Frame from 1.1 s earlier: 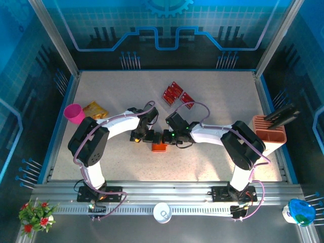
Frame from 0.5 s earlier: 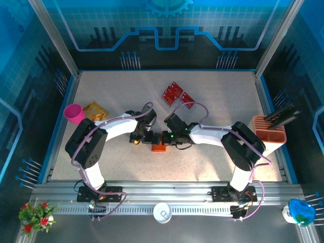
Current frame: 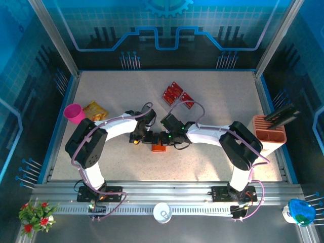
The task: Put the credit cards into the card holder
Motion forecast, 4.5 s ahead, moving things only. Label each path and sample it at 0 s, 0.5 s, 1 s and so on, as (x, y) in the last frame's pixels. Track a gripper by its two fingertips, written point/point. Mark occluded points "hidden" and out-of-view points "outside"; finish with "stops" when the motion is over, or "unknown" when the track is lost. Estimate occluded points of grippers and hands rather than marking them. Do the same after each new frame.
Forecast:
robot's left gripper: (139, 142)/(155, 144) (138, 143)/(155, 144) (139, 136)/(155, 135) (139, 138)/(155, 137) (139, 138)/(156, 137) (140, 130)/(156, 128) (129, 111)/(147, 110) (100, 111)/(119, 108) (103, 114)/(120, 112) (107, 112)/(123, 112)
robot's right gripper: (163, 142)/(164, 142) (164, 144)/(164, 144) (162, 144)/(162, 144) (160, 144)/(162, 144) (164, 133)/(173, 133) (182, 128)/(199, 131) (205, 121)/(223, 126) (219, 117)/(238, 120) (213, 117)/(230, 117) (211, 114)/(228, 113)

